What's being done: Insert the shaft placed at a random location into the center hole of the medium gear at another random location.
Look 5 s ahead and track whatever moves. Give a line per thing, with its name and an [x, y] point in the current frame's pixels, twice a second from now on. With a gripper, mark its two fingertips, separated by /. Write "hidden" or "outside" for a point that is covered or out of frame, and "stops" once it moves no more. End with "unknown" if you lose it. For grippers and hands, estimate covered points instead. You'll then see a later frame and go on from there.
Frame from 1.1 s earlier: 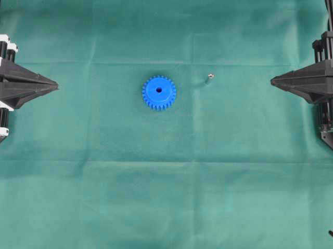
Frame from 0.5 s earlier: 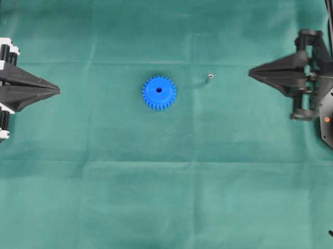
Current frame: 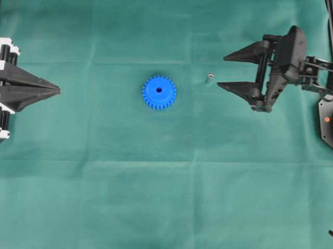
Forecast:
small metal shaft: [210, 79] [210, 79] [210, 79] [209, 78] [207, 72] [202, 71] [198, 71] hidden hidden hidden hidden
right gripper: [224, 59]/[217, 84] [213, 63]/[206, 86] [208, 66]/[203, 84] [206, 70]/[204, 76] [205, 64]/[202, 70] [199, 63]/[197, 70] [190, 63]/[188, 70] [161, 68]/[160, 75] [152, 71]/[150, 78] [151, 73]/[150, 80] [151, 75]/[149, 82]

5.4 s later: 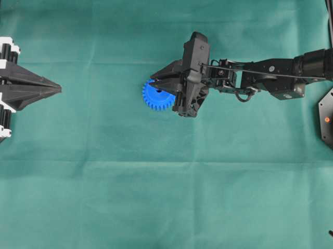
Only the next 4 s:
right gripper: [150, 77]/[149, 84] [152, 76]/[151, 82] [152, 79]/[150, 86] [152, 81]/[150, 87] [153, 83]/[151, 89] [154, 82]/[151, 94] [156, 74]/[151, 97] [159, 68]/[154, 92] [162, 67]/[157, 92]

